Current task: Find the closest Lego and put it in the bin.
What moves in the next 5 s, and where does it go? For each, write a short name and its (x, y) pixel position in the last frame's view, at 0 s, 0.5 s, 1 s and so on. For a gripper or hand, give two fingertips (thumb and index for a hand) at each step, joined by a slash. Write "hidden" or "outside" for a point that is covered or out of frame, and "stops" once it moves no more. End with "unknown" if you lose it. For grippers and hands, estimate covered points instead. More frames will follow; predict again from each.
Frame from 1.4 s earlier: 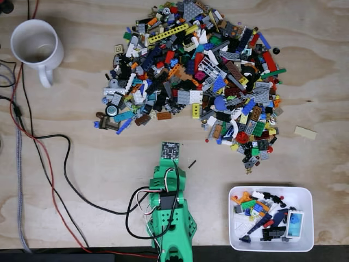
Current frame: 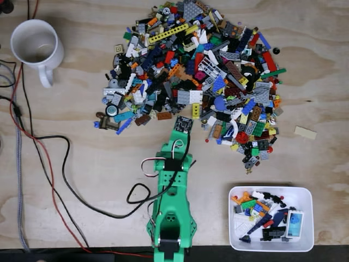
human hand: outside (63, 260)/(50, 248) (67, 260)/(54, 246) (71, 260)/(57, 244) (75, 260)/(60, 245) (75, 260)/(60, 247) (71, 260)/(56, 248) outside outside outside outside
gripper: (179, 160)/(174, 158) (191, 125)/(185, 122) (204, 120)/(197, 117) (204, 119)/(200, 117) (203, 116)/(198, 113) (211, 114)/(202, 110) (206, 116)/(200, 114) (201, 119)/(197, 118) (231, 124)/(227, 121) (281, 209)/(279, 204) (280, 213)/(279, 210)

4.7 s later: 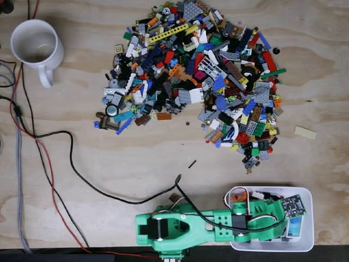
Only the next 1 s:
gripper: (283, 220)/(280, 214) (248, 184)/(248, 184) (183, 169)/(183, 169)

